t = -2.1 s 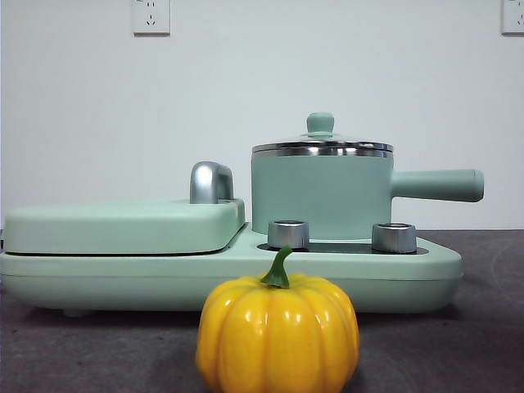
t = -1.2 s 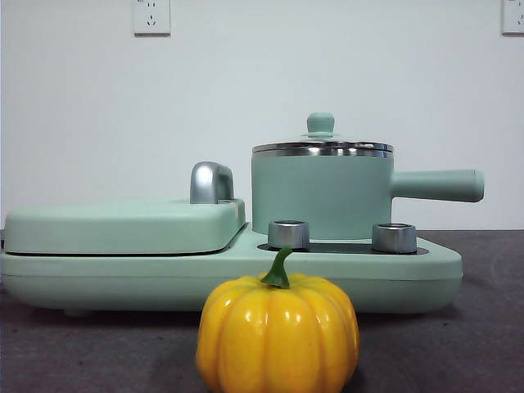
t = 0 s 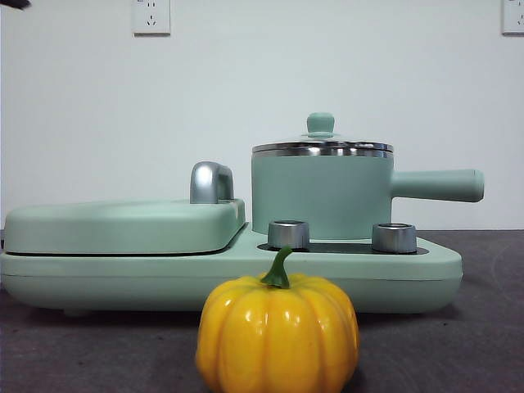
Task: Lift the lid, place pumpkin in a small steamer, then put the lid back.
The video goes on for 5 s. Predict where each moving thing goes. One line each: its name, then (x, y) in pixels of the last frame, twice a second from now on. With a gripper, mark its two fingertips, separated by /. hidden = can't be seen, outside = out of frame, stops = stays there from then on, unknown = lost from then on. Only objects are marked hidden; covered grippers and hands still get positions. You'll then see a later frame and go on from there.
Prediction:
glass lid with green knob: (323, 142) (323, 142) (323, 142) (323, 142) (323, 142) (323, 142) (323, 142) (322, 141) (317, 129) (270, 80) (204, 58)
left gripper: (29, 6)/(57, 0) (107, 36)/(143, 0) (197, 47)/(242, 6) (273, 74)/(322, 43) (305, 109)/(354, 90) (306, 127)/(355, 115) (311, 133)/(356, 127) (320, 133)/(341, 130) (312, 121)/(335, 116) (266, 68)/(289, 61) (201, 44)/(223, 37)

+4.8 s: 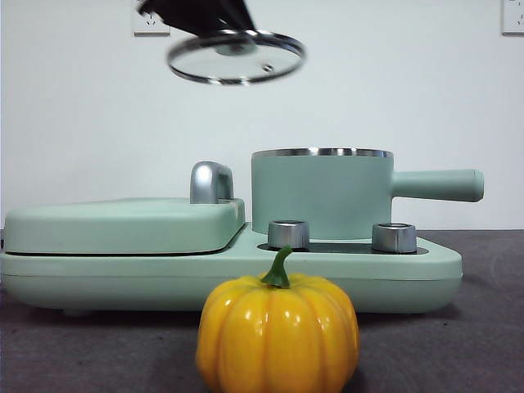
glass lid with green knob: (236, 55) (164, 62) (124, 69) (116, 71) stops
small orange pumpkin: (278, 333) (278, 333) (278, 333) (278, 333) (276, 333) (284, 329) (266, 225) (272, 76) (305, 89) (320, 143) hidden
left gripper: (232, 41)/(255, 34) (163, 48)/(184, 42) (127, 56)/(146, 51) (119, 58)/(138, 54) stops
right gripper: outside (360, 0)/(427, 49) (279, 88)/(376, 142) (244, 241)/(363, 257) (217, 286)/(339, 292) (209, 329)/(330, 311) (191, 224)/(318, 214) (222, 67)/(317, 80) (267, 80)/(339, 94) (286, 137)/(348, 146) (290, 172)/(348, 179)

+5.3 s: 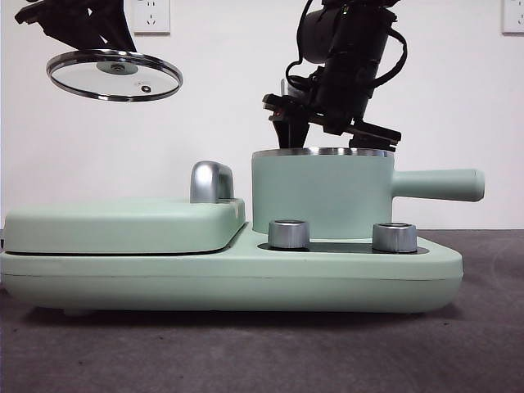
glass lid with green knob: (115, 74) (115, 74) (115, 74) (126, 73) (164, 67) (255, 37) (307, 67) (326, 112) (326, 128) (324, 138) (324, 139)
left gripper: (117, 60)/(136, 55) (117, 60)/(136, 55) (117, 60)/(136, 55) (127, 58)/(147, 53) (162, 49)/(185, 43) (250, 18)/(275, 11) (303, 52)/(328, 44) (322, 100)/(345, 93) (323, 119)/(345, 113) (321, 132)/(343, 128) (321, 133)/(343, 128)
right gripper: (294, 185)/(348, 191) (288, 189)/(347, 194) (287, 152)/(357, 161) (303, 93)/(372, 110) outside outside outside outside outside outside outside

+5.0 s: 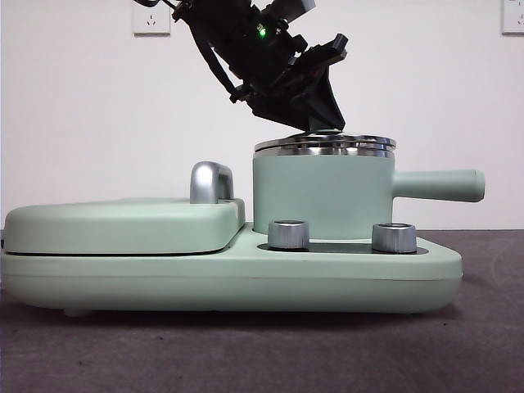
left gripper: (321, 133)/(343, 128) (320, 133)/(342, 130) (306, 136)/(351, 132) (270, 99)/(327, 80) (227, 42)/(282, 0) outside outside outside outside outside outside

